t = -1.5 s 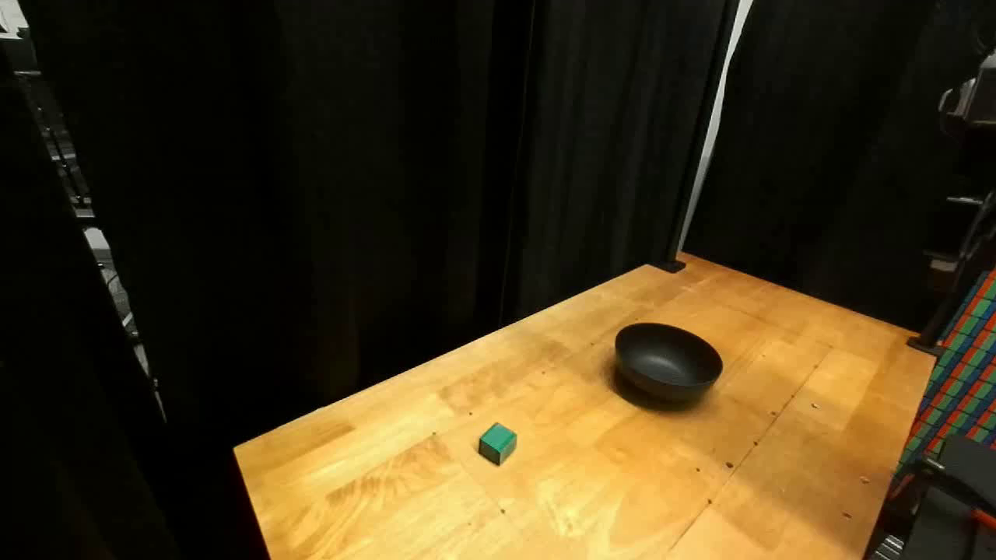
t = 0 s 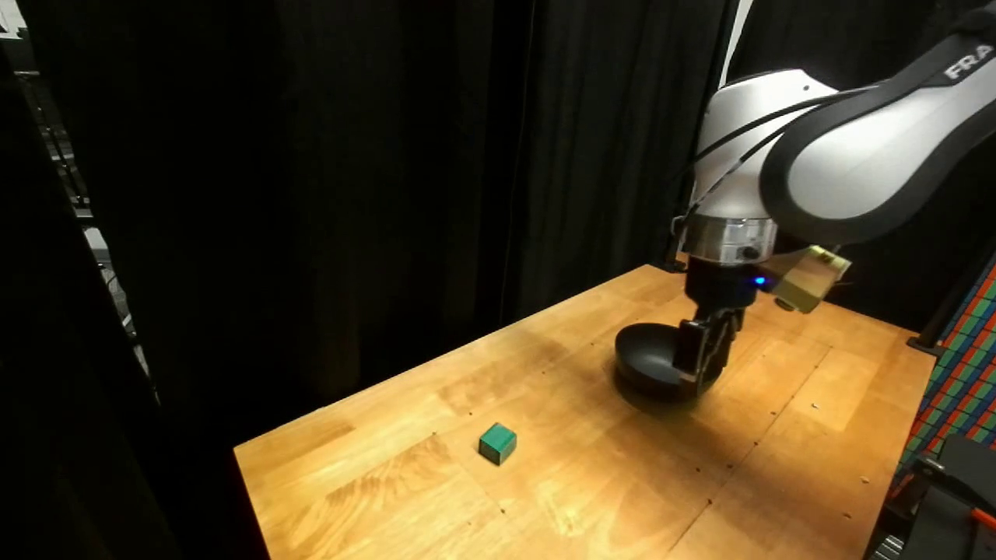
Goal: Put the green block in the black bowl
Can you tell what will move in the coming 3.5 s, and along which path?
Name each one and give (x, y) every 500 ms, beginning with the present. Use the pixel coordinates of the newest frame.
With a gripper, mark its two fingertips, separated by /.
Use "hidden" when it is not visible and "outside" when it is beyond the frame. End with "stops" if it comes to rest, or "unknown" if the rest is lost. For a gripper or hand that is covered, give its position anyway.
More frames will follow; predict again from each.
green block: (498, 443) (498, 443) (498, 443) (498, 443) (505, 436) (554, 377) (604, 331) (654, 362)
gripper: (719, 364)/(693, 393) (610, 402)/(582, 432) (548, 423)/(517, 453) (524, 440)/(494, 477) (507, 438)/(491, 459) (542, 389)/(527, 406) (619, 322)/(602, 336) (675, 312)/(649, 329)

